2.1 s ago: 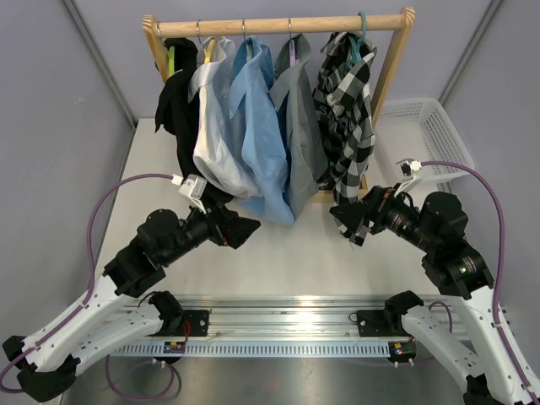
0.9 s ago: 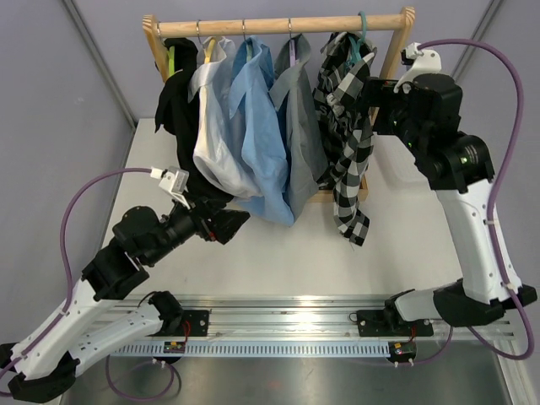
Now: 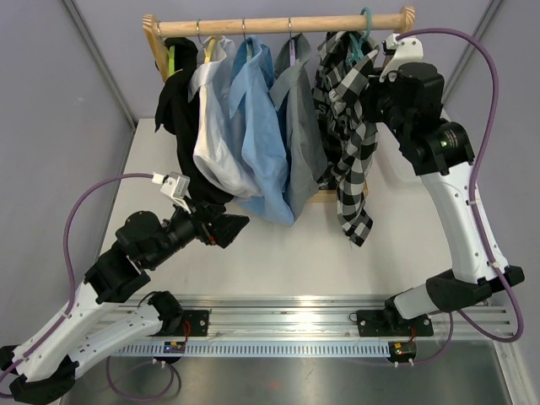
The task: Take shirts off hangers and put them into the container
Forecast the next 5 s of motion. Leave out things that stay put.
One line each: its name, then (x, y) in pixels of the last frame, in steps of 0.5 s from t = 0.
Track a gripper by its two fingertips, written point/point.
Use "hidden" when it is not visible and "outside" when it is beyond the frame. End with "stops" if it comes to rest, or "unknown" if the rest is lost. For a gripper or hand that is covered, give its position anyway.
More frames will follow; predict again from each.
black and white checkered shirt: (348, 128) (359, 139) (368, 176) (364, 222) (369, 235) (375, 247) (373, 236) (373, 225) (366, 226) (355, 231) (361, 249)
teal hanger: (356, 65) (371, 85) (377, 138) (357, 189) (356, 202) (359, 213) (356, 184) (345, 170) (330, 169) (315, 170) (345, 249)
robot's left gripper: (227, 208)/(249, 217) (227, 208)/(250, 217) (238, 177)/(260, 191) (320, 176)/(339, 197) (366, 180)/(385, 208) (373, 183)/(374, 185) (362, 141)/(364, 142) (343, 114)/(346, 116) (289, 109)/(292, 110) (264, 122)/(267, 122) (346, 205)/(348, 207)
robot's right gripper: (365, 97)/(368, 96) (376, 97)/(378, 97) (405, 181)/(407, 181) (381, 233)/(382, 232) (379, 244)/(380, 243) (385, 247)/(386, 246) (381, 246)/(405, 236) (399, 238)/(401, 238) (462, 222)/(462, 222) (440, 218)/(440, 218) (407, 211)/(407, 211)

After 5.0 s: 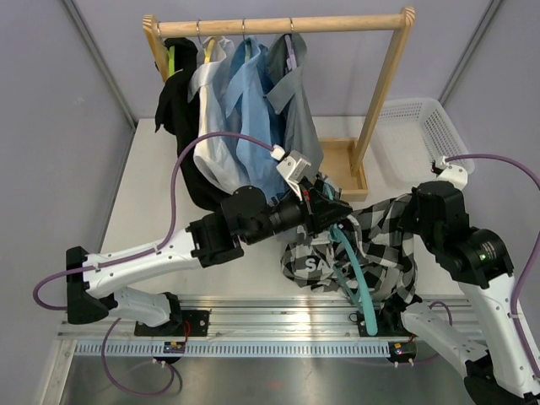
black and white checkered shirt: (361, 251) (368, 272) (360, 271) stops
teal hanger: (348, 256) (334, 253) (308, 227) (315, 250) (338, 278) (339, 267) (335, 248) (342, 257) (348, 272) (352, 263) (352, 252)
gray shirt: (297, 137) (302, 147) (304, 159) (305, 164) stops
robot's left gripper: (350, 207)/(352, 209) (362, 204)/(363, 205) (314, 179)/(315, 180) (304, 187)/(306, 189) (341, 229)/(343, 231) (327, 205)/(329, 207) (320, 194)/(322, 196) (343, 202)/(345, 204) (350, 222)/(351, 224) (349, 210)/(350, 213) (345, 198)/(347, 200)
robot's right gripper: (406, 210)/(406, 210) (392, 210)/(392, 210) (378, 206)/(407, 213) (382, 188)/(417, 197) (396, 190)/(426, 185) (369, 221)/(396, 216) (361, 237)/(384, 232) (353, 246)/(370, 241) (358, 245)/(364, 243) (358, 247)/(366, 244) (357, 252)/(368, 248)

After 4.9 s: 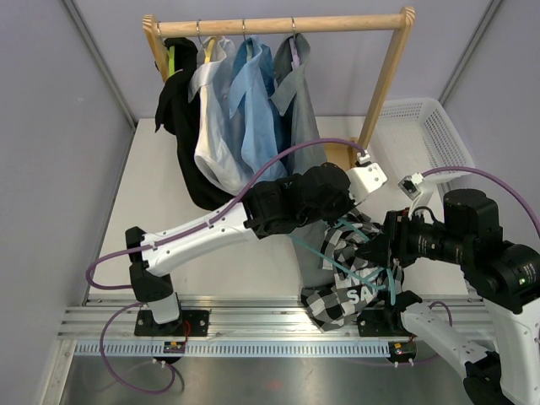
teal hanger: (352, 252) (353, 249) (356, 234) (387, 204) (411, 175) (372, 150) (354, 107) (352, 78) (375, 70) (376, 73) (373, 74)
robot's left gripper: (346, 199)/(347, 201) (339, 190)/(350, 206) (319, 188)/(347, 222) (219, 172)/(244, 200) (254, 197)/(283, 225) (249, 207)/(278, 233) (245, 212)/(274, 236) (243, 212)/(272, 234) (233, 213)/(262, 233) stops
robot's right gripper: (357, 252)/(368, 248) (366, 252)/(367, 252) (372, 248)/(373, 247) (419, 229)/(420, 228) (440, 225)/(441, 225) (389, 175)/(391, 175) (372, 130)/(374, 130) (365, 93)/(367, 93) (386, 93)/(388, 93) (388, 96)/(390, 96) (372, 98)/(382, 99)

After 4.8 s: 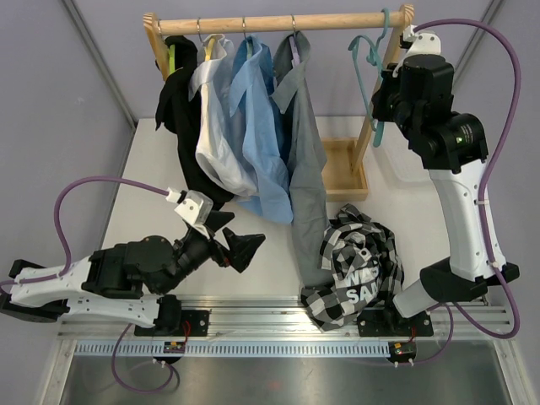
black and white checkered shirt: (356, 270) (356, 270) (356, 270) (355, 271) (351, 269) (348, 262) (362, 239) (418, 201) (439, 194) (384, 228) (374, 243)
gray shirt: (305, 161) (305, 161) (305, 161) (305, 161) (301, 158) (297, 151) (300, 134) (305, 131) (310, 135) (307, 160) (303, 158)
robot's left gripper: (235, 215)/(264, 235) (231, 217)/(260, 236) (240, 220)/(270, 240) (245, 222)/(274, 242) (235, 225)/(262, 243) (226, 227)/(252, 244) (229, 229)/(255, 246) (232, 231)/(258, 249) stops
robot's right gripper: (379, 98)/(381, 98) (377, 116)/(417, 122) (377, 233)/(411, 240) (358, 255)/(389, 266) (340, 261)/(366, 274) (336, 257)/(345, 261) (365, 217)/(366, 218) (426, 173)/(427, 173) (448, 167)/(450, 169) (400, 183)/(415, 189) (379, 193)/(412, 205)

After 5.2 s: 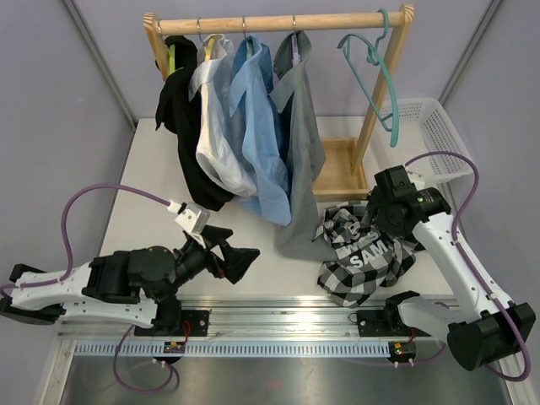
black and white checkered shirt: (370, 250) (370, 251) (382, 234) (422, 188) (451, 158) (474, 139) (477, 103) (461, 66) (437, 106) (419, 148) (420, 148)
teal hanger: (375, 74) (378, 74) (376, 74) (375, 74) (380, 73) (380, 74) (374, 75) (365, 76) (363, 76) (368, 74) (378, 73)
gray shirt: (301, 157) (301, 157) (304, 157) (312, 159) stops
robot's right gripper: (371, 225)/(402, 237) (354, 230)/(380, 245) (364, 237)/(364, 237) (430, 177)/(431, 177) (459, 139)/(459, 139) (508, 101)/(509, 101) (511, 70)/(512, 71) (502, 7)/(502, 7) (450, 95)/(450, 95) (418, 148)/(418, 148) (405, 133)/(425, 149)

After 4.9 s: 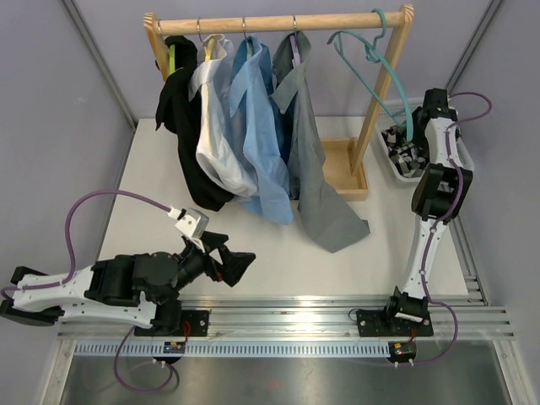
teal hanger: (378, 73) (377, 72) (376, 72) (374, 73) (371, 73) (368, 73) (367, 73) (367, 74) (366, 74) (368, 74) (371, 74)
gray shirt: (315, 159) (315, 159) (315, 159) (315, 159) (315, 159) (315, 159) (321, 158) (327, 157) (334, 159) (343, 218) (353, 233)
lavender hanger: (296, 65) (296, 65) (296, 65) (296, 65) (296, 65) (296, 65) (308, 72) (322, 80) (334, 94) (330, 178) (331, 200)
robot's left gripper: (229, 237)/(255, 254) (230, 237)/(256, 254) (233, 232)/(260, 250) (238, 232)/(266, 251) (225, 230)/(250, 247) (222, 233)/(247, 249) (223, 233)/(247, 249) (225, 235)/(250, 251) (228, 233)/(254, 250) (255, 199)/(287, 220) (279, 172)/(313, 189)
robot's right gripper: (403, 138)/(422, 154) (459, 43)/(487, 69) (408, 111)/(441, 118) (332, 122)/(358, 119) (296, 97)/(333, 90) (296, 109)/(319, 103) (315, 106)/(318, 105) (325, 86)/(328, 85) (350, 129)/(354, 128) (354, 218)/(357, 217) (357, 235)/(359, 234)

